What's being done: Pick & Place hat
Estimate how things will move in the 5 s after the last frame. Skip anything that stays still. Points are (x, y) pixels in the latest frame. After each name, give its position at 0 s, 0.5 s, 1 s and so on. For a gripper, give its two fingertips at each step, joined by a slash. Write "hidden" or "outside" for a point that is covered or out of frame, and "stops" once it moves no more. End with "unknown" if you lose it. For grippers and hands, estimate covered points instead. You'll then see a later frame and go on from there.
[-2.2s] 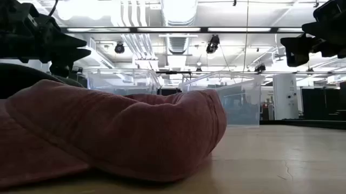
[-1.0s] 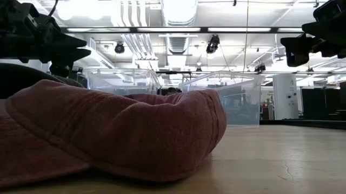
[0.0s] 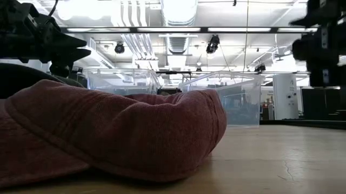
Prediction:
dark green visor hat: hidden hidden hidden hidden hidden (292, 123) (290, 123) (289, 123) (260, 83) (223, 33) (199, 28)
robot's left gripper: (86, 45)/(82, 38) (85, 25)/(81, 14) (85, 16)/(81, 5) outside outside (195, 55)/(202, 41) (209, 100)/(220, 88) (218, 109)/(228, 97) (227, 78)/(230, 74) (192, 2)/(192, 2) (180, 10)/(180, 10)
robot's right gripper: (289, 30)/(292, 53) (312, 46)/(333, 67) outside outside (297, 125)/(327, 151) (257, 111)/(274, 129) (249, 108)/(265, 126) (243, 114)/(261, 133) (237, 85)/(253, 108) outside/(297, 5) (280, 18)/(288, 43)

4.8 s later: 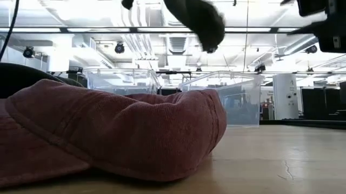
dusty red visor hat: (105, 133) (105, 133) (105, 133) (105, 133) (141, 138) (204, 134) (262, 128) (274, 125) (281, 123) (285, 123) (285, 123)
dark green visor hat: (196, 16) (203, 46) (211, 75) (219, 105) stops
dark green visor hat: (24, 94) (24, 94) (24, 94) (24, 94) (31, 93) (104, 100) (172, 108) (155, 107) (158, 103) (178, 85) (215, 31)
robot's left gripper: outside (200, 31)/(201, 30) (192, 16)/(199, 10) (71, 33)/(68, 28) (17, 84)/(6, 81) (159, 82)/(167, 74) (155, 80)/(161, 76) (148, 95)/(154, 88) (163, 71)/(169, 60) outside outside
robot's right gripper: (282, 7)/(288, 34) (279, 19)/(287, 43) (282, 21)/(289, 46) (282, 51)/(294, 77) (235, 38)/(249, 68) (218, 40)/(236, 72) (204, 38)/(225, 71) (185, 76)/(205, 102) (187, 70)/(201, 90) (212, 49)/(212, 49) outside

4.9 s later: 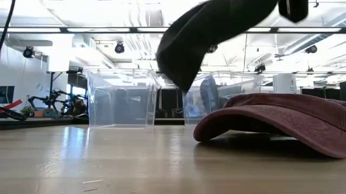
dusty red visor hat: (285, 123) (285, 123) (285, 123) (285, 123) (275, 123) (265, 122) (248, 121) (243, 120) (241, 121) (234, 120) (200, 94)
dark green visor hat: (211, 32) (232, 24) (228, 89) stops
robot's left gripper: outside outside (166, 8)/outside (163, 36)/(170, 22) (158, 42)/(166, 19) (177, 103)/(192, 76) (181, 100)/(193, 84) (149, 98)/(160, 86) (160, 110)/(170, 97) (180, 96)/(188, 82) (178, 58)/(179, 58)
robot's right gripper: outside (243, 7)/(243, 7) (229, 67)/(229, 67) (212, 60)/(220, 64) (289, 46)/(293, 61) (322, 90)/(318, 113) (211, 33)/(217, 69) (242, 98)/(256, 107) (230, 109)/(244, 124) (199, 105)/(215, 123) (216, 57)/(227, 77)

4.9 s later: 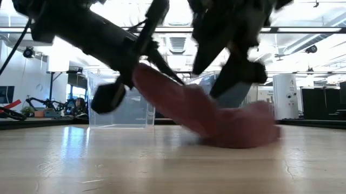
dusty red visor hat: (208, 112) (168, 23) (123, 51) (123, 82) (126, 90) (127, 93) stops
robot's left gripper: (187, 68)/(189, 64) outside (112, 18)/(112, 18) (131, 55)/(132, 54) (127, 32)/(130, 27) outside outside (75, 23)/(70, 14) (87, 49)/(85, 42) (85, 46)/(82, 40) (85, 48)/(82, 42)
robot's right gripper: (196, 75)/(211, 94) outside/(238, 12) (235, 10)/(245, 26) (237, 11)/(247, 27) (237, 4)/(244, 21) outside outside (263, 14)/(258, 35) (273, 67)/(270, 81) (278, 84)/(275, 95) (278, 84)/(275, 94)

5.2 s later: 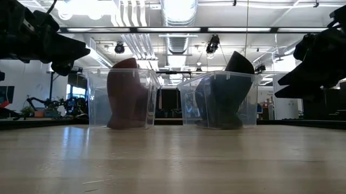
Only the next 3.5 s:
robot's right gripper: (278, 84)/(275, 94) (279, 84)/(275, 94) (285, 37)/(272, 48) stops

